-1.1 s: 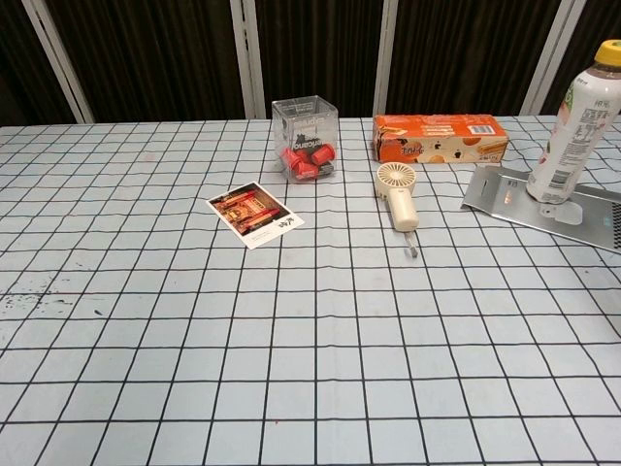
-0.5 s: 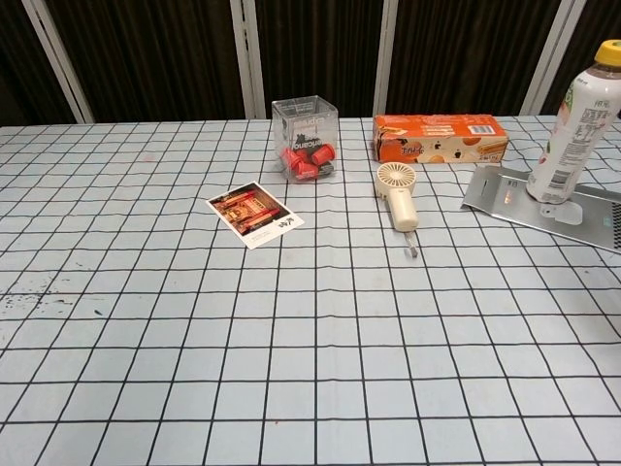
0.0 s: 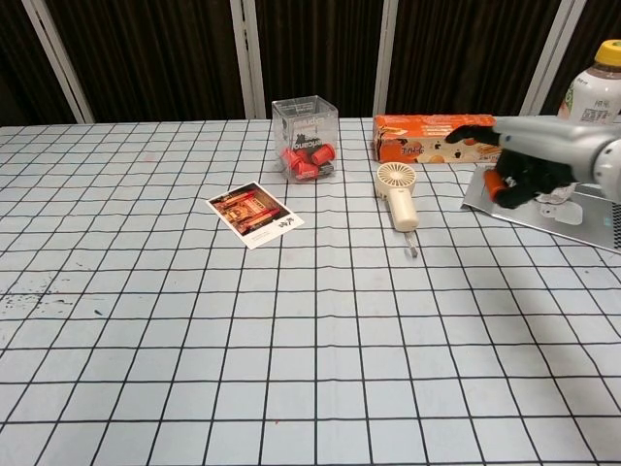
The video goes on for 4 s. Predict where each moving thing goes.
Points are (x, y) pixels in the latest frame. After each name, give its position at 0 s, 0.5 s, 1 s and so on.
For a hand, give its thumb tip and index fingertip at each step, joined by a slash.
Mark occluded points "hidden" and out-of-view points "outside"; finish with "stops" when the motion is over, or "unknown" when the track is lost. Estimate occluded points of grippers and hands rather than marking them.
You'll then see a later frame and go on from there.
five-fingered robot hand: (489, 173)/(447, 140) (440, 203)/(409, 176) (429, 207)/(401, 181) (427, 213)/(400, 186) (425, 217)/(399, 187) (425, 219)/(398, 189) (426, 222)/(400, 191) (426, 196)/(398, 163) (423, 154)/(393, 120)

